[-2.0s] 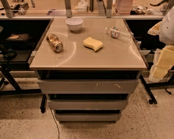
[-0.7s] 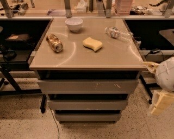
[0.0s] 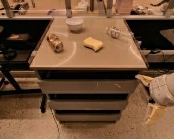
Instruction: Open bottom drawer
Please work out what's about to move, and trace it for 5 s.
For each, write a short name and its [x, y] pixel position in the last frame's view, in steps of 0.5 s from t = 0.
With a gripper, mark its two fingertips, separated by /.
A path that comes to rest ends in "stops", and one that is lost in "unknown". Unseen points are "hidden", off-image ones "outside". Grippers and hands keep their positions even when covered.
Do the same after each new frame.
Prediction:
robot gripper with yellow fingers: [136, 76]/[146, 125] [132, 90]/[142, 135] [131, 104]/[139, 138] [130, 108]/[137, 138] [129, 110]/[134, 138] [128, 110]/[130, 138] [129, 111]/[126, 138] [124, 113]/[124, 138] [119, 115]/[122, 138] [115, 115]/[120, 138] [113, 113]/[117, 138]

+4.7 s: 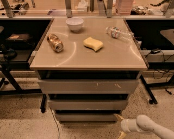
robot gripper with yellow fingers: [114, 114]/[118, 138] [113, 113]/[116, 138] [112, 111]/[114, 136] [112, 110]/[112, 134] [111, 109]/[111, 132] [109, 109]/[110, 132] [108, 110]/[108, 131] [107, 110]/[107, 130] [104, 115]/[104, 122] [104, 115]/[104, 123] [104, 114]/[104, 126]

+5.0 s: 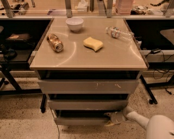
grey drawer: [88, 118] [88, 120] [88, 122] [88, 123] [88, 124] [88, 124] [88, 124] [88, 126] [88, 128] stops
robot gripper with yellow fingers: [104, 114]/[104, 126] [106, 115]/[107, 133] [107, 120]/[108, 135] [108, 125]/[108, 133] [108, 126]/[108, 134] [108, 126]/[108, 134] [108, 125]/[109, 136] [109, 128]/[110, 138] [110, 135]/[110, 137] [110, 135]/[110, 136] [111, 134]/[111, 136]

